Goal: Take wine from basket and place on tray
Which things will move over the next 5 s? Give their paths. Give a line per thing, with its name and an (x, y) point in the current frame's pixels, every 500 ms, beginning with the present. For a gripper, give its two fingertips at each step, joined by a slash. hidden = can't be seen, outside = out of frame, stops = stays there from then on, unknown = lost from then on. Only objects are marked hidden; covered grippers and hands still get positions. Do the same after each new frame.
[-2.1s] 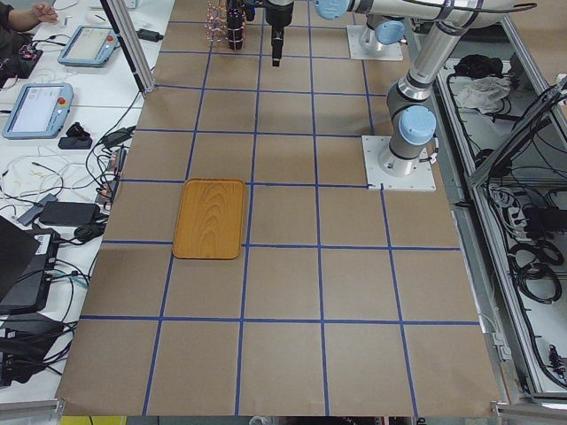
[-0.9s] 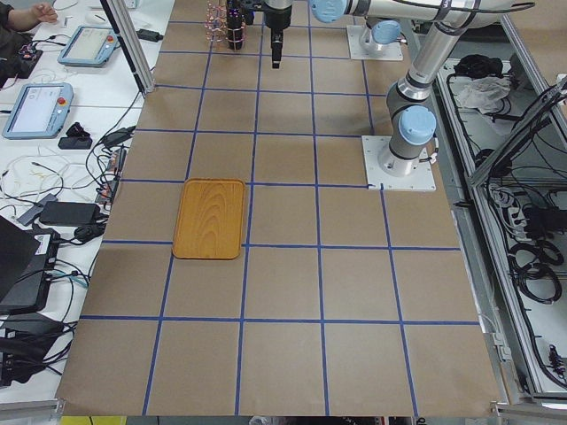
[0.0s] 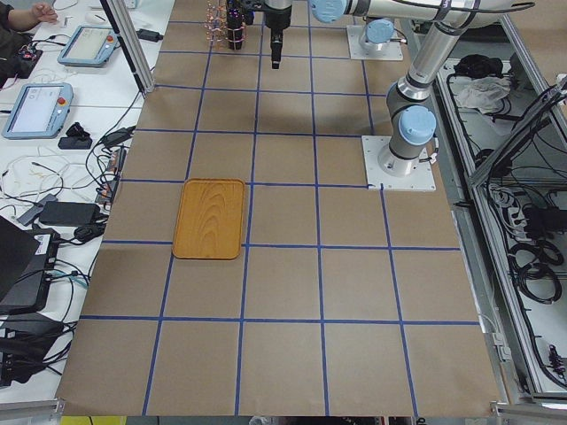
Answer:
dark wine bottle: (235, 19) (235, 19) (235, 18) (235, 15) (238, 11) (243, 6) (250, 11) (262, 33) (263, 51) (262, 70) (263, 83)
right black gripper: (276, 69)/(276, 65) (276, 69)/(276, 65) (276, 69)/(276, 65) (276, 69)/(276, 65) (275, 69)/(276, 65) (275, 70)/(276, 65) (274, 71)/(275, 66) (274, 72)/(275, 67) (273, 76)/(274, 71) (271, 79)/(272, 74) (270, 83)/(271, 78)
left black gripper: outside outside outside outside outside outside outside (262, 13)/(262, 10) (262, 30)/(262, 27) (261, 48)/(261, 45) (262, 62)/(262, 58)

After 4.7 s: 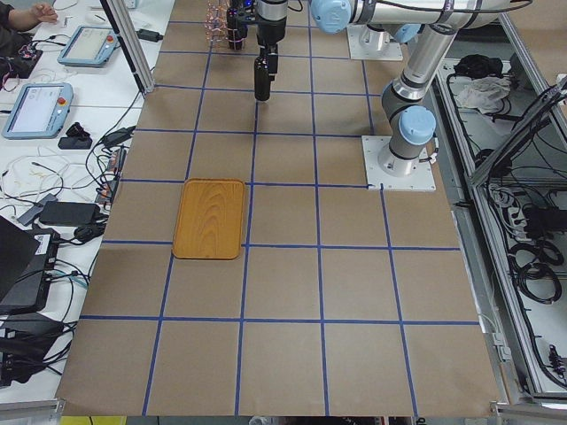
dark wine bottle: (262, 76) (264, 87) (265, 98) (266, 105) stops
right black gripper: (271, 81)/(272, 75) (270, 84)/(271, 79) (269, 88)/(270, 83) (268, 91)/(269, 85) (268, 91)/(269, 86) (268, 90)/(269, 85) (268, 90)/(268, 84) (265, 86)/(265, 81) (261, 81)/(261, 76) (259, 82)/(260, 76) (260, 88)/(260, 82)
left black gripper: (261, 55)/(261, 51) (263, 65)/(263, 62) (265, 76)/(265, 72) (266, 82)/(266, 78) (267, 83)/(267, 78) (267, 70)/(267, 65) (267, 58)/(267, 53) outside outside outside outside

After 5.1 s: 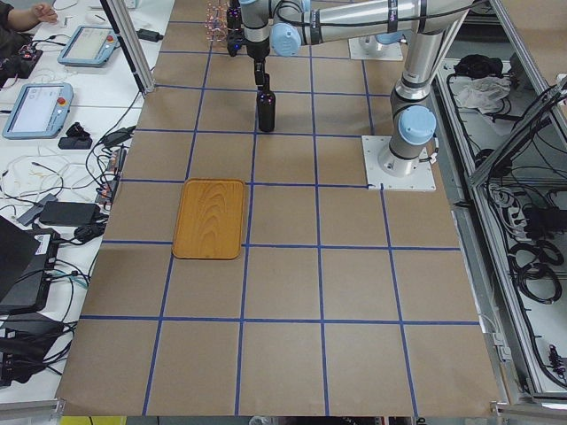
dark wine bottle: (267, 106) (264, 106) (262, 106) (253, 117) (236, 143) (219, 169) (206, 191) (204, 201) stops
right black gripper: (260, 89)/(260, 83) (260, 89)/(260, 84) (260, 89)/(260, 84) (252, 101)/(252, 96) (234, 128)/(234, 123) (216, 155)/(216, 150) (202, 176)/(203, 171) (199, 182)/(200, 176) (205, 170)/(206, 163) (211, 157)/(212, 150) (218, 142)/(219, 135)

